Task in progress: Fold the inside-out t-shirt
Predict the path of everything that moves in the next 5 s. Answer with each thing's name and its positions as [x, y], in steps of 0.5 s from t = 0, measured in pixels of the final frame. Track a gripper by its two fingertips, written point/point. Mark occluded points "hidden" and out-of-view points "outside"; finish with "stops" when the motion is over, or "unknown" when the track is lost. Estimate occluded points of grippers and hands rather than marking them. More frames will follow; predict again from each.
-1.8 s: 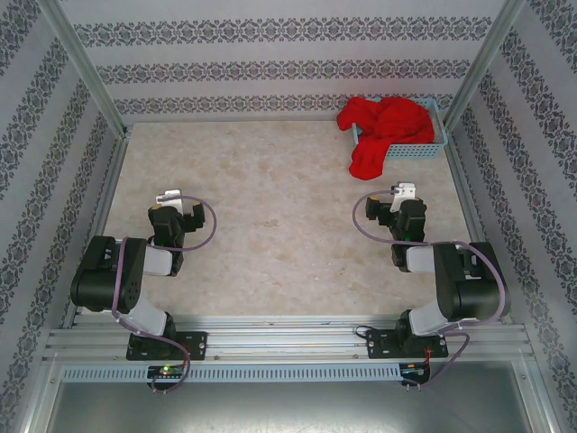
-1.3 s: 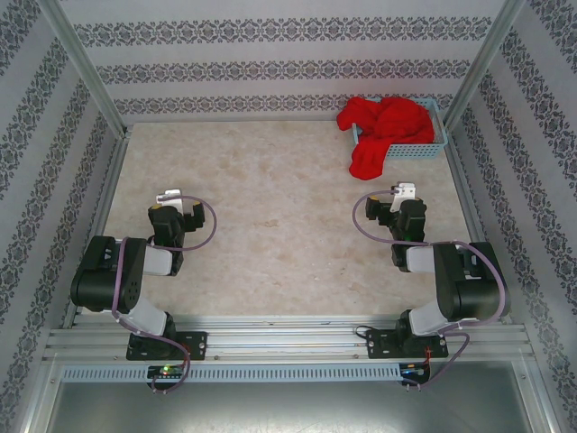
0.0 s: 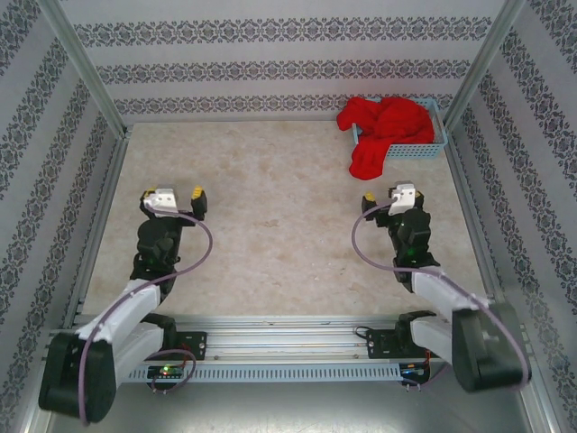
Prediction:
red t-shirt: [385, 129] [385, 129] [385, 129] [385, 129] [392, 138] [403, 156] [405, 160] [404, 159] [404, 158] [400, 143] [324, 167]
light blue plastic basket: [399, 128] [399, 128] [399, 128] [399, 128] [407, 134] [417, 149] stops
robot's left gripper: [160, 187]/[196, 187] [156, 209]/[186, 195] [191, 214]/[221, 211] [195, 215]/[225, 214] [194, 214]/[224, 213] [195, 216]/[225, 214] [195, 215]/[226, 214] [194, 214]/[225, 212] stops
robot's right gripper: [371, 193]/[404, 190] [390, 165]/[420, 177] [379, 142]/[407, 155] [379, 127]/[406, 137] [395, 137]/[420, 147] [408, 145]/[433, 160] [394, 148]/[416, 162] [404, 141]/[405, 141] [405, 110]/[405, 111] [406, 67]/[407, 68] [343, 28]/[344, 28]

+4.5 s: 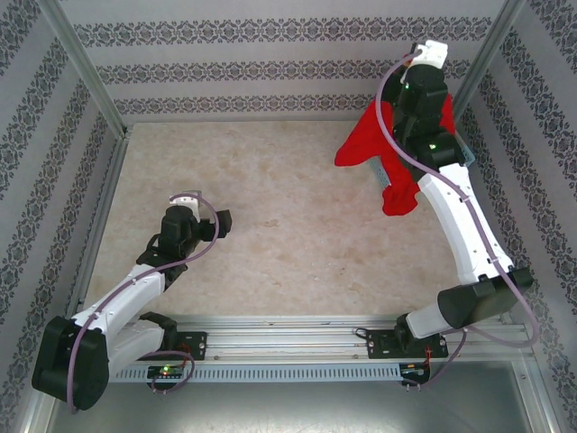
red t-shirt: [400, 143] [324, 167] [292, 200] [292, 215] [288, 208] [280, 198] [279, 216] [278, 222] [277, 222] [277, 222] [277, 217]
robot's left gripper: [194, 213]/[225, 212] [195, 209]/[226, 209] [215, 215]/[243, 218] [247, 198]/[276, 202] [254, 194]/[255, 194] [184, 153]/[184, 153] [190, 179]/[191, 179] [200, 192]/[200, 192] [202, 194]/[202, 194] [202, 196]/[202, 196] [196, 188]/[196, 188]
robot's right gripper: [406, 66]/[407, 66] [341, 29]/[342, 29] [319, 182]/[338, 183] [328, 205]/[350, 210] [336, 204]/[337, 204] [371, 164]/[372, 163] [358, 190]/[360, 190] [348, 204]/[365, 205] [339, 204]/[350, 205] [337, 202]/[346, 202] [354, 193]/[355, 193]

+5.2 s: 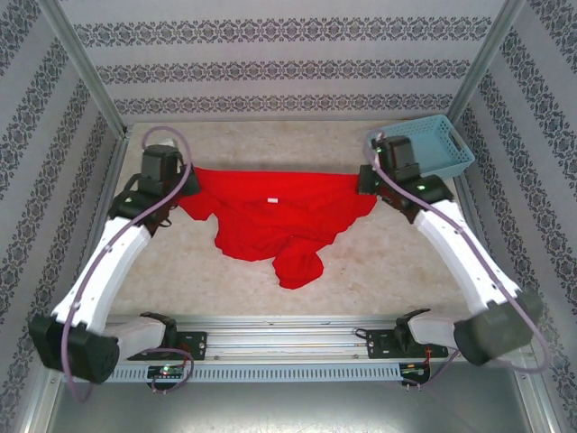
red t-shirt: [278, 214] [284, 208] [294, 226] [294, 225] [292, 213] [287, 187] [284, 201] [282, 220] [282, 221] [284, 205] [283, 205]
robot's left gripper: [187, 174]/[187, 174] [205, 166]/[205, 166] [203, 205]/[228, 198] [212, 202]/[222, 198] [190, 167]/[191, 167] [132, 153]/[132, 153] [109, 140]/[109, 140] [184, 156]/[184, 156] [190, 162]/[190, 162] [188, 142]/[205, 133] [242, 151]/[261, 147]
robot's right gripper: [366, 176]/[366, 176] [371, 176]/[372, 176] [376, 206]/[376, 206] [375, 206]/[376, 206] [386, 180]/[386, 180] [430, 135]/[430, 135] [465, 109]/[465, 109] [360, 133]/[361, 133] [349, 125]/[349, 125] [346, 112]/[361, 117] [324, 130]/[341, 135]

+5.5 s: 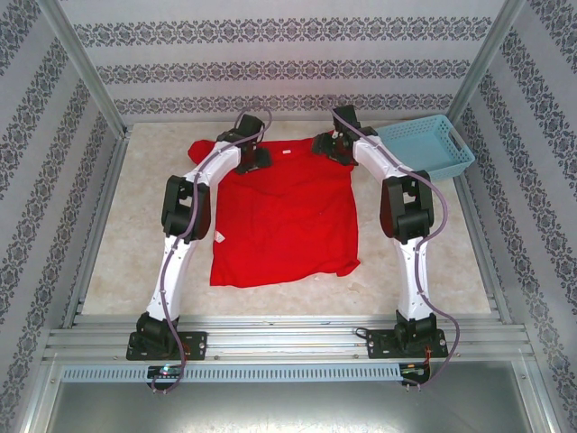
red t-shirt: [282, 206] [282, 203] [282, 201] [283, 200] [281, 199] [283, 197] [284, 197] [284, 197] [284, 197] [284, 194] [284, 192]
robot's left gripper: [248, 169]/[264, 164] [254, 153]/[258, 152] [250, 130]/[250, 130] [238, 132]/[253, 124] [227, 209]/[248, 203] [243, 238]/[267, 236] [290, 262]/[308, 279] [291, 266]/[300, 275] [290, 263]/[290, 263] [290, 231]/[291, 231] [293, 215]/[293, 215]
robot's right gripper: [318, 149]/[334, 156] [319, 170]/[335, 176] [319, 176]/[335, 182] [322, 189]/[340, 194] [323, 241]/[343, 242] [339, 233]/[357, 239] [353, 228]/[373, 234] [354, 238]/[374, 244] [354, 240]/[374, 247] [314, 250]/[333, 250] [288, 254]/[305, 249]

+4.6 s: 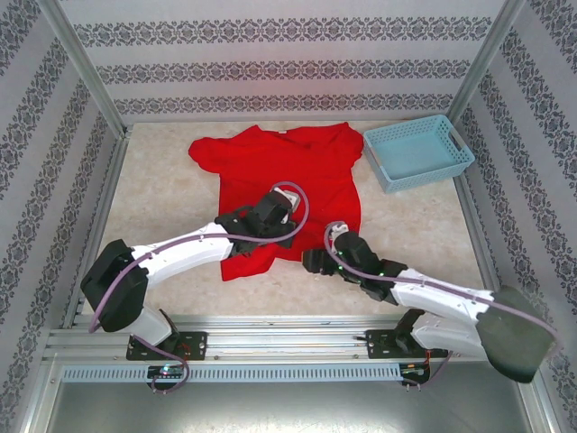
red t-shirt: [284, 194] [284, 191] [285, 189] [285, 187] [283, 184] [285, 182] [288, 182] [292, 185] [294, 182] [282, 199] [269, 210]
robot's left gripper: [292, 227]/[292, 227] [292, 213]/[292, 213] [296, 202]/[296, 202] [291, 196]/[291, 196] [285, 190]/[285, 190] [302, 172]/[302, 172] [292, 160]/[292, 161] [278, 152]/[278, 152] [286, 152]/[286, 152] [263, 126]/[264, 126] [200, 143]/[201, 143]
robot's right gripper: [305, 254]/[324, 252] [286, 253]/[303, 247] [277, 241]/[295, 233] [286, 225]/[306, 216] [291, 208]/[312, 202] [278, 181]/[300, 179] [291, 186]/[313, 188] [296, 199]/[319, 199] [293, 188]/[315, 190] [291, 206]/[292, 206] [288, 215]/[289, 215]

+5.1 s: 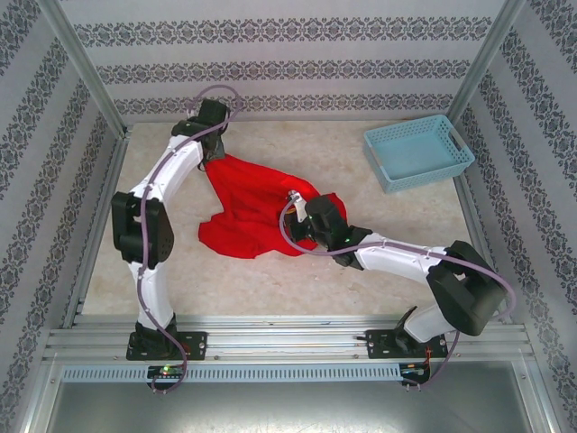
red t-shirt: [266, 212] [268, 225] [270, 224] [266, 217] [260, 219] [258, 222] [271, 225] [279, 227] stops
robot's left gripper: [201, 153]/[202, 153] [240, 202]/[256, 204] [258, 219]/[276, 223] [256, 197]/[256, 197] [246, 183]/[247, 183] [221, 198]/[221, 198] [222, 183]/[222, 183] [243, 205]/[243, 205] [244, 200]/[244, 200] [236, 192]/[237, 192] [213, 199]/[213, 199]
robot's right gripper: [286, 214]/[286, 214] [283, 225]/[283, 224] [284, 219]/[284, 219] [292, 219]/[292, 219] [301, 210]/[301, 210] [293, 221]/[293, 221] [323, 208]/[323, 209] [287, 222]/[303, 217] [276, 217]/[295, 211] [291, 217]/[291, 216] [314, 209]/[314, 209]

